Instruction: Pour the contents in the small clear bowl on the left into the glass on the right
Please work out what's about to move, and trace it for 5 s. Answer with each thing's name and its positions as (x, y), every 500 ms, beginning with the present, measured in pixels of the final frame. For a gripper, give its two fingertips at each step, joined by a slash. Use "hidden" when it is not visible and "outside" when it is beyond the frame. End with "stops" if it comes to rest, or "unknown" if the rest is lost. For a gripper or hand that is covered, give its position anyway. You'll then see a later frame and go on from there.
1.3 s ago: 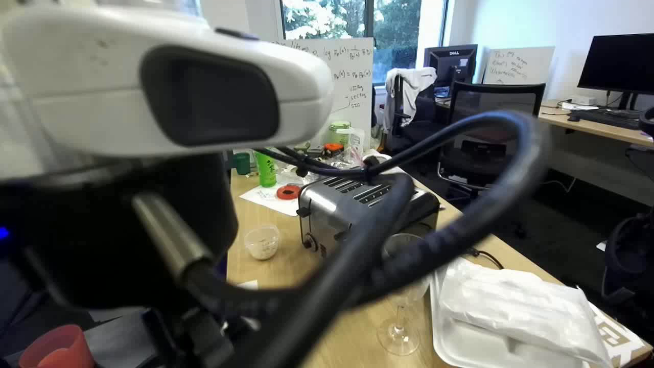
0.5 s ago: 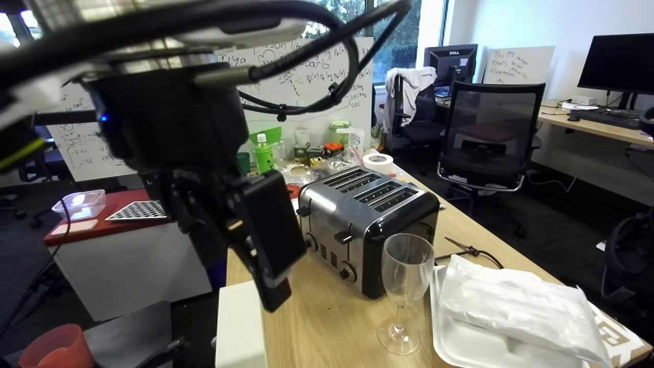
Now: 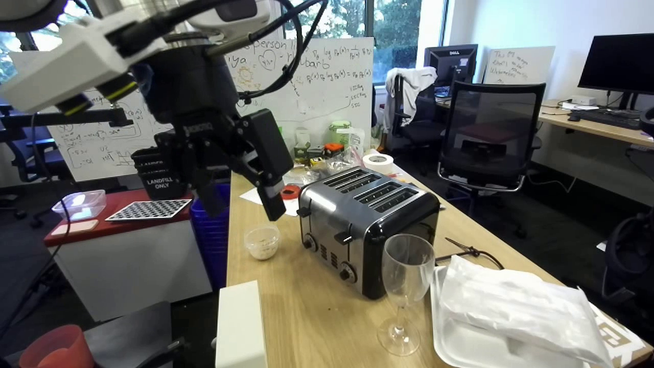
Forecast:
black two-finger gripper: (276, 216)/(216, 213) (281, 193)/(224, 197) (286, 171)/(232, 181) (290, 150)/(240, 166) (283, 151)/(235, 163) (271, 157)/(226, 164) (252, 171)/(213, 170) (250, 174)/(213, 171) (249, 180)/(214, 175) (247, 205)/(218, 192) (248, 205)/(221, 194)

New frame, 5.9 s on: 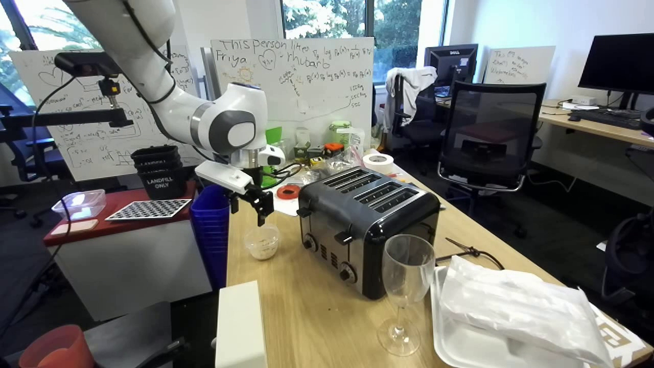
black two-finger gripper: (261, 225)/(234, 212) (261, 229)/(236, 215) (262, 233)/(239, 219) (263, 234)/(240, 222) (263, 233)/(241, 223) (264, 234)/(242, 225) (265, 235)/(244, 227) (262, 235)/(249, 231) (259, 236)/(253, 234) (257, 233)/(254, 232) (257, 224)/(254, 223)

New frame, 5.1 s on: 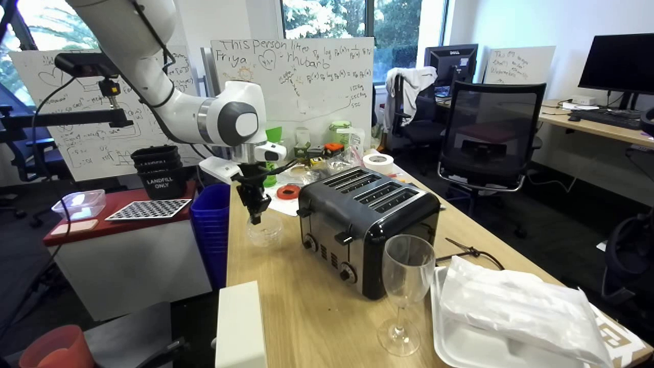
small clear bowl with food pieces: (265, 232) (261, 206) (279, 179) (284, 167) (289, 156) (289, 154) (301, 151) (317, 149) (327, 151) (336, 153) (350, 156)
black two-finger gripper: (256, 223)/(253, 222) (255, 197)/(251, 196) (271, 171)/(268, 170) (275, 159)/(272, 159) (278, 148)/(275, 148) (279, 146)/(276, 146) (292, 142)/(289, 142) (308, 138)/(305, 138) (318, 140)/(315, 140) (329, 141)/(325, 141) (345, 145)/(341, 146)

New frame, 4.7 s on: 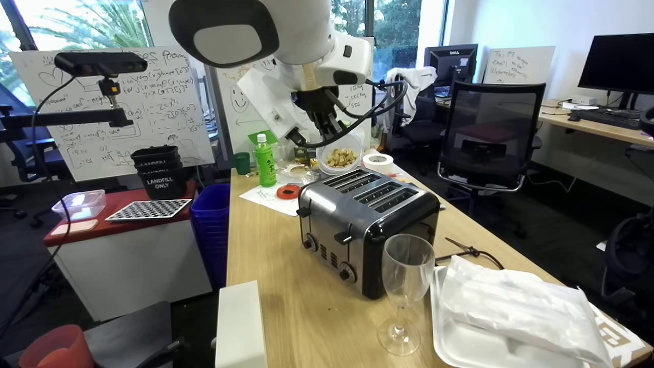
small clear bowl with food pieces: (339, 153) (355, 158) (371, 162) (385, 167) (385, 167) (388, 171) (392, 175) (394, 179) (395, 181) (396, 185) (396, 188)
black two-finger gripper: (332, 141)/(328, 141) (352, 148)/(347, 148) (371, 154)/(366, 155) (389, 161)/(384, 162) (389, 162)/(384, 163) (394, 170)/(389, 170) (398, 178)/(393, 178) (403, 185)/(398, 185) (407, 192)/(402, 192) (409, 200)/(404, 200) (411, 207)/(406, 207)

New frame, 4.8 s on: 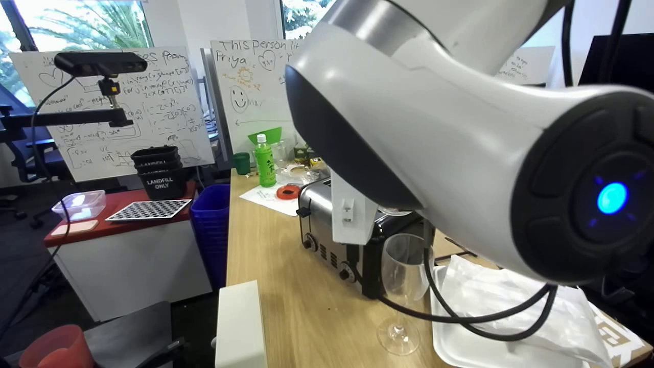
black two-finger gripper: (411, 205)/(406, 205) (412, 208)/(407, 208) (414, 211)/(409, 211) (415, 216)/(410, 216) (414, 220)/(409, 220) (414, 224)/(409, 224) (415, 225)/(410, 225) (416, 227)/(411, 227) (417, 230)/(412, 230) stops

